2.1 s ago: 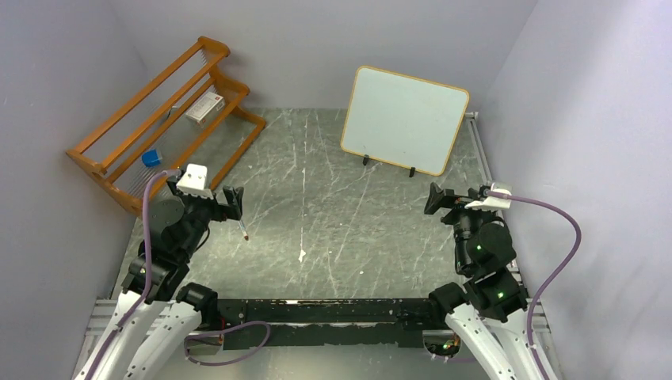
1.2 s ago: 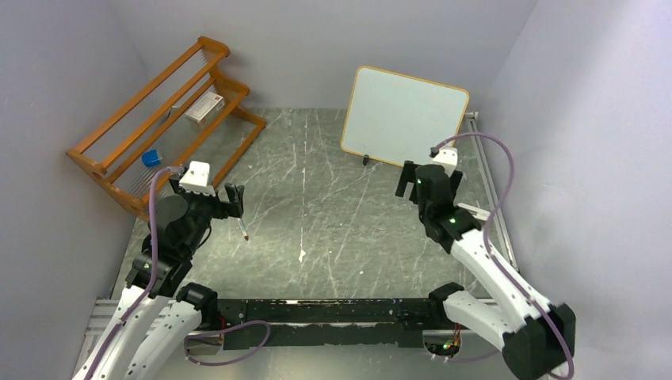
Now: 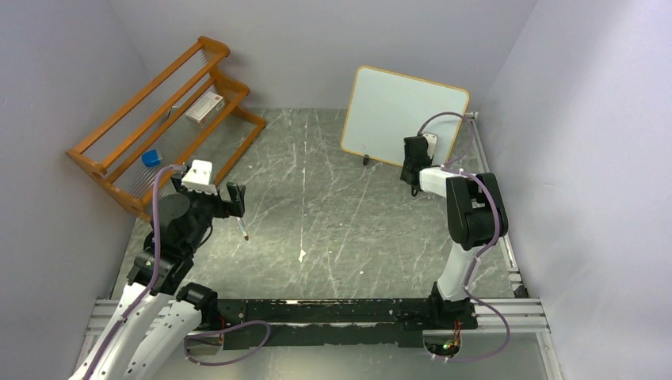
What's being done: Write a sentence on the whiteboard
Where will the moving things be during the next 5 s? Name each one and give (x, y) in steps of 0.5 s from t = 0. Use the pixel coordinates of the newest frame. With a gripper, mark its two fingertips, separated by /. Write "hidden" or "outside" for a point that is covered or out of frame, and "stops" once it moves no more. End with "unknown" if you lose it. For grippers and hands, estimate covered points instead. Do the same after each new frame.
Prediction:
yellow-framed whiteboard: (403, 121) (402, 125) (385, 138) (350, 159) (332, 170) (334, 175) stops
robot's right gripper: (409, 174)/(418, 176) (411, 176)/(412, 176) (398, 191)/(400, 191) (378, 209)/(380, 209) (369, 216)/(371, 216) (370, 222)/(372, 221) (360, 222)/(372, 217) (324, 246)/(335, 241) (309, 234)/(318, 231) (316, 231)/(325, 228) (317, 228)/(320, 227)

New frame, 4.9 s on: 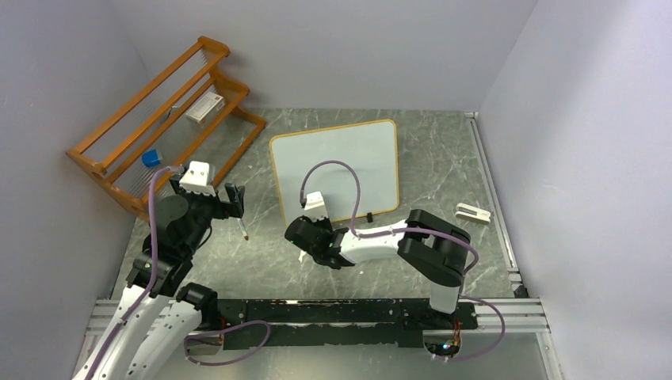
yellow-framed whiteboard: (336, 175) (333, 185) (334, 192) stops
white marker pen: (240, 224) (240, 224) (240, 224) (240, 224) (240, 224) (240, 224) (238, 224) (236, 220) (241, 202) (247, 186) (255, 183)
red marker cap: hidden hidden hidden (234, 207) hidden hidden hidden hidden hidden (230, 167) (238, 164)
robot's left gripper: (208, 180)/(242, 185) (207, 180)/(242, 185) (203, 181)/(238, 182) (205, 187)/(238, 182) (216, 200)/(242, 195) (230, 217)/(244, 215) (238, 221)/(243, 220) (235, 216)/(237, 216) (235, 196)/(237, 195) (245, 183)/(246, 182) (253, 180)/(254, 178)
robot's right gripper: (316, 228)/(321, 227) (317, 241)/(319, 240) (313, 244)/(326, 241) (321, 233)/(345, 226) (352, 210)/(381, 205) (368, 202)/(402, 198) (368, 203)/(403, 199) (358, 208)/(392, 200) (321, 224)/(348, 205) (291, 222)/(316, 200) (267, 208)/(289, 187)

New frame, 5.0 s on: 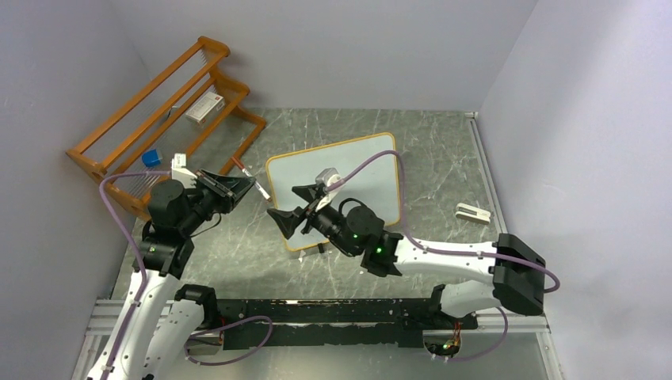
white marker pen: (254, 183) (263, 183) (268, 185) (276, 188) (293, 194) (310, 199) (312, 205) stops
red marker cap: (237, 164) (248, 164) (252, 167) (257, 173) (274, 183) (290, 193) (290, 202) (290, 209) stops
robot's left gripper: (252, 180)/(253, 178) (261, 180)/(261, 179) (266, 184)/(266, 182) (258, 186)/(266, 173) (259, 162)/(278, 176) (288, 174)/(293, 197) (300, 205)/(299, 214) (299, 210)/(298, 216) stops
robot's right gripper: (268, 209)/(291, 188) (259, 200)/(275, 187) (267, 190)/(270, 188) (281, 188)/(283, 186) (314, 180)/(316, 179) (319, 201)/(320, 199) (317, 208)/(317, 206) (316, 213)/(316, 210) (310, 225)/(313, 209) (309, 212)/(313, 197) (309, 215)/(312, 203)

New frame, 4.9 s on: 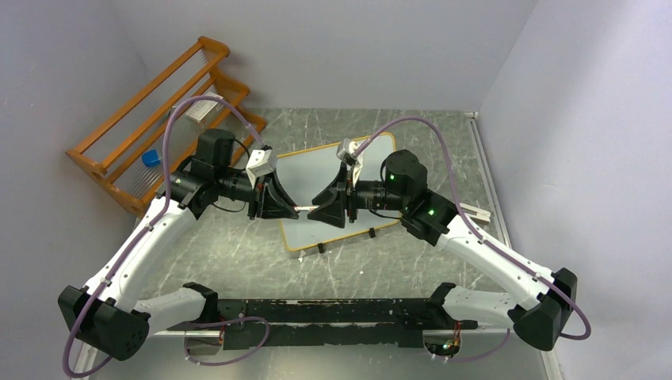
white marker pen: (313, 208) (313, 209) (314, 211) (313, 209) (313, 209) (314, 210) (315, 211) (317, 211) (326, 208) (344, 198) (373, 185)
red marker cap: (291, 209) (291, 210) (292, 211) (291, 210) (291, 210) (292, 211) (293, 212) (294, 211) (293, 204) (300, 210) (326, 237)
robot's left gripper: (299, 212)/(299, 215) (300, 213)/(299, 216) (299, 214)/(299, 217) (300, 213)/(299, 216) (300, 212)/(299, 215) (298, 211)/(297, 218) (298, 212)/(296, 220) (299, 215)/(298, 218) (299, 209)/(299, 211) (301, 211)/(301, 213) (331, 242)/(332, 245)
robot's right gripper: (308, 215)/(312, 202) (310, 215)/(312, 207) (312, 213)/(313, 209) (311, 213)/(312, 208) (311, 211)/(311, 208) (314, 213)/(314, 211) (316, 214)/(316, 211) (315, 213)/(316, 210) (328, 210)/(329, 207) (349, 201)/(351, 198) (383, 185)/(386, 183)

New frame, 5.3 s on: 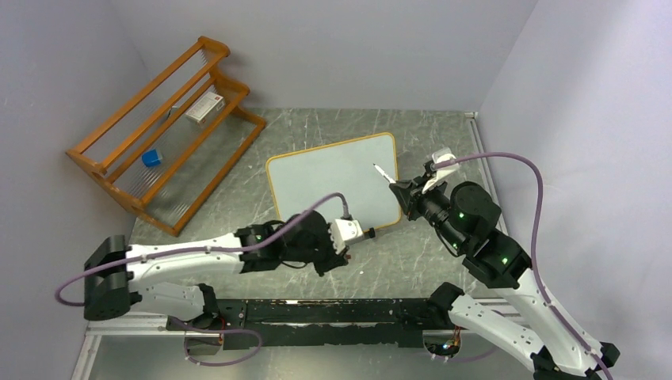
white marker pen: (390, 180) (395, 183) (395, 185) (393, 184) (392, 187) (387, 191) (375, 191) (362, 189) (351, 189) (347, 192) (335, 200)
red marker cap: (345, 257) hidden hidden (342, 276) stops
robot's left gripper: (347, 258)/(348, 261) (347, 269)/(348, 272) (344, 270)/(348, 278) (346, 251)/(357, 269) (313, 189)/(340, 210) (251, 155)/(282, 166) (243, 159)/(264, 166) (266, 159)/(277, 164) (277, 163)/(278, 165) (276, 175)/(277, 176) (274, 180)/(275, 181)
robot's right gripper: (392, 183)/(395, 181) (398, 186)/(401, 185) (396, 187)/(400, 186) (395, 185)/(398, 184) (394, 188)/(397, 187) (389, 193)/(391, 192) (382, 193)/(385, 192) (365, 191)/(367, 190) (354, 190)/(356, 188) (350, 194)/(352, 192) (335, 207)/(338, 204)

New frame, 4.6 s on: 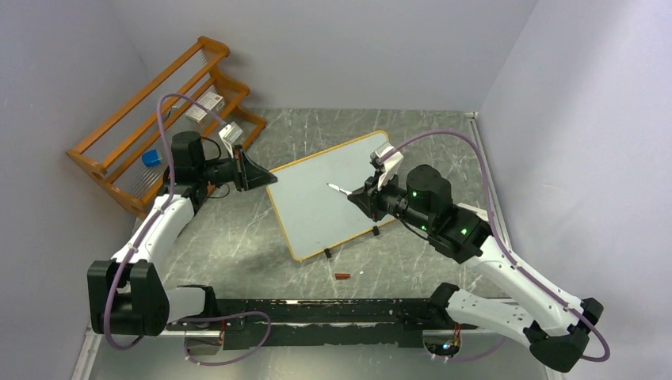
white marker pen: (346, 192) (332, 203) hidden hidden hidden hidden hidden hidden hidden hidden hidden
robot's right gripper: (349, 195)/(351, 193) (333, 207)/(336, 205) (318, 216)/(320, 214) (299, 217)/(301, 215) (287, 212)/(290, 209) (283, 211)/(285, 209) (282, 208)/(284, 205) (281, 204)/(284, 202) (281, 207)/(283, 204) (284, 212)/(287, 210) (286, 216)/(289, 214)

